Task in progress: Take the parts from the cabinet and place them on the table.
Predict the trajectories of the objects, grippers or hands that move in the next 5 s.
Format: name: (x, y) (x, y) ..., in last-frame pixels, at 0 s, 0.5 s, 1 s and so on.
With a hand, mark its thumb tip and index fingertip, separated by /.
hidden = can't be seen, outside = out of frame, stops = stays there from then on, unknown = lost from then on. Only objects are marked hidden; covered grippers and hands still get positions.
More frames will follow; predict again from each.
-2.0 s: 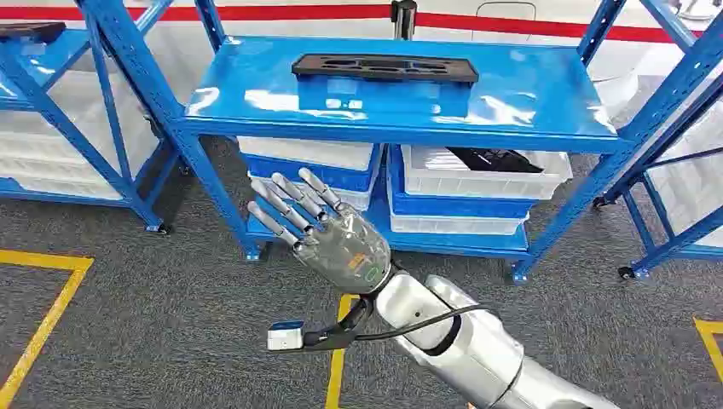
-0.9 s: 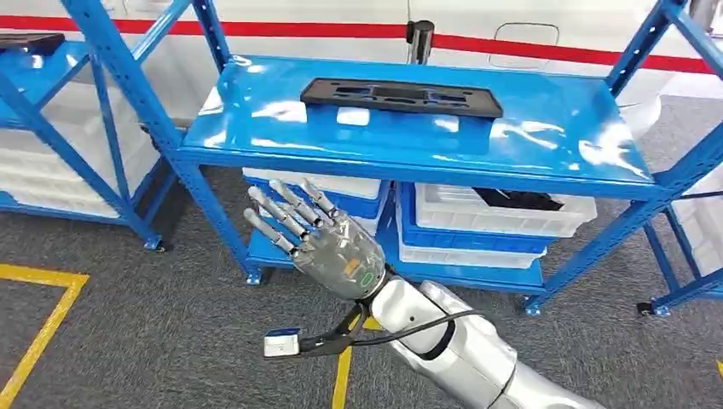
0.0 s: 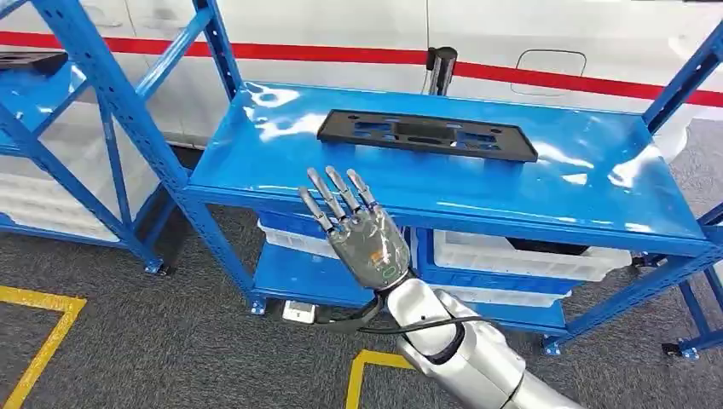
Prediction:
black plastic license plate bracket: (426, 134) (424, 151) (445, 167) (432, 171) (433, 171) (434, 171) (434, 171) (434, 171) (433, 172) (431, 177) (422, 179)
five-fingered robot hand: (341, 237)/(302, 190) (348, 235)/(315, 192) (349, 240)/(315, 200) (357, 230)/(329, 191) (395, 209)/(375, 174) (403, 196)/(387, 162) (399, 190)/(382, 157) (406, 185)/(391, 154) (427, 179)/(416, 150) (422, 180)/(413, 161) (412, 175)/(408, 160)

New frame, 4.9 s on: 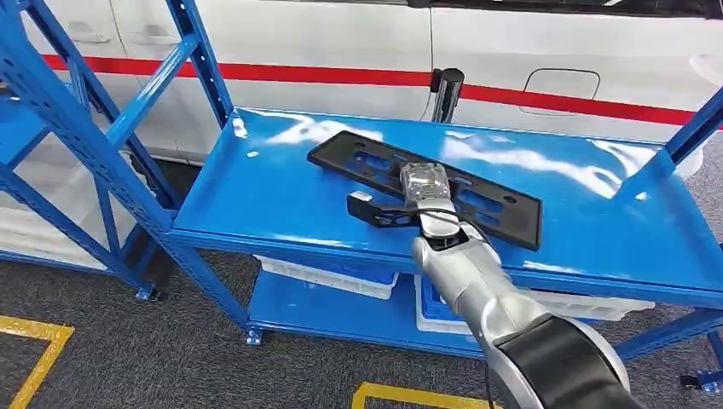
black plastic license plate bracket: (426, 186) (395, 127) (409, 89) (441, 88) (434, 101) (426, 115) (425, 120) (431, 115) (438, 119) (442, 133) (437, 145)
five-fingered robot hand: (416, 183)/(409, 166) (387, 123)/(402, 118) (407, 89)/(436, 98) (442, 98)/(474, 114) (432, 122)/(465, 134) (421, 146)/(455, 155) (416, 162)/(451, 169) (417, 168)/(453, 175) (416, 179)/(453, 185) (417, 194)/(452, 198) (416, 201)/(449, 206)

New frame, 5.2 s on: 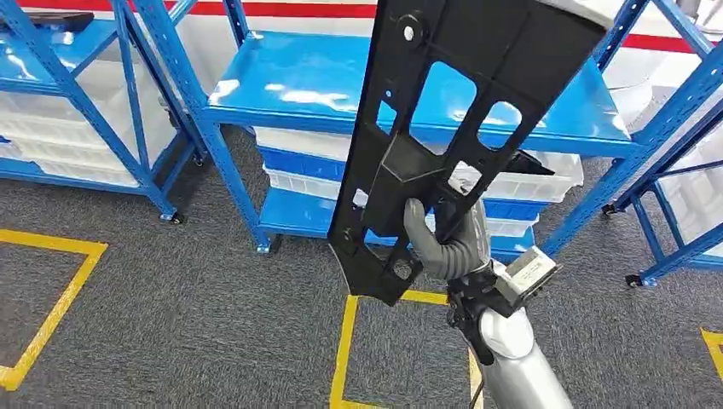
black plastic license plate bracket: (435, 149) (427, 165) (418, 177) (416, 186) (419, 207) (427, 217) (435, 225) (439, 229) (437, 229) (436, 228) (432, 223)
five-fingered robot hand: (412, 201)/(445, 207) (412, 212)/(444, 219) (406, 227)/(436, 232) (406, 238)/(436, 243) (406, 261)/(438, 265) (413, 275)/(445, 278) (422, 284)/(454, 288) (427, 290)/(458, 293) (426, 288)/(458, 291) (426, 286)/(457, 290) (424, 280)/(454, 284)
human hand on the right: outside outside outside outside outside outside outside outside outside (112, 176)/(114, 172) (137, 161)/(141, 156)

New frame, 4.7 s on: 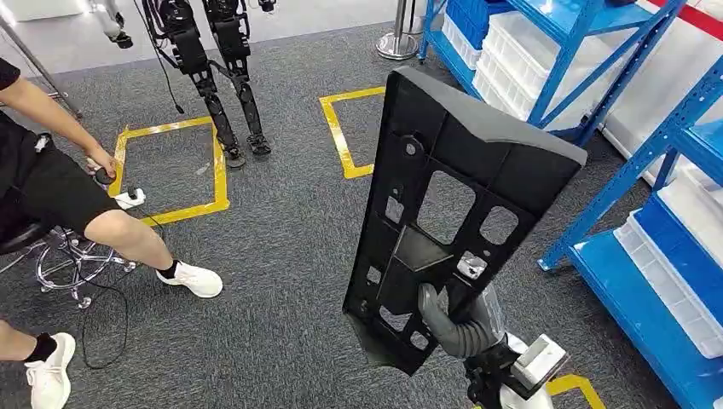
human hand on the right: (112, 176)/(114, 172) (154, 150)/(158, 146) (224, 133)/(229, 129) (271, 126)/(277, 121) (319, 118)/(325, 113) (357, 112)/(363, 107) outside (469, 117)/(476, 116) (532, 144)/(539, 144) (584, 177)/(591, 179) (636, 211)/(644, 214)

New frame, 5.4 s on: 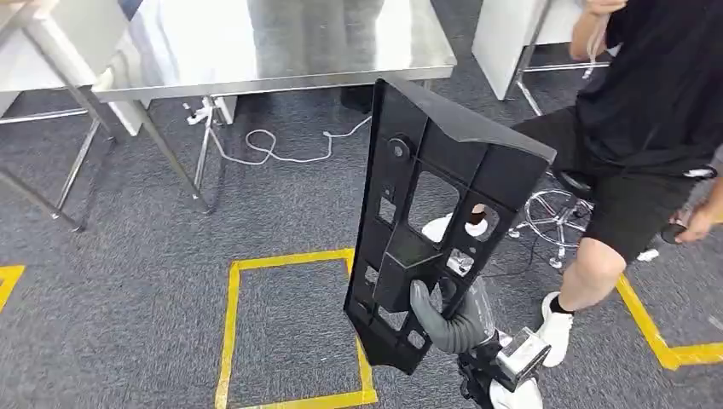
black plastic license plate bracket: (426, 228) (425, 228) (424, 228) (423, 223) (423, 221) (423, 224) (423, 223) (424, 220) (425, 218) stops
five-fingered robot hand: (417, 282)/(447, 286) (416, 282)/(446, 286) (415, 282)/(445, 286) (415, 277)/(444, 280) (414, 274)/(444, 278) (414, 276)/(444, 281) (415, 274)/(445, 278) (416, 271)/(445, 276) (416, 269)/(445, 274) (415, 267)/(444, 272) (414, 264)/(443, 269)

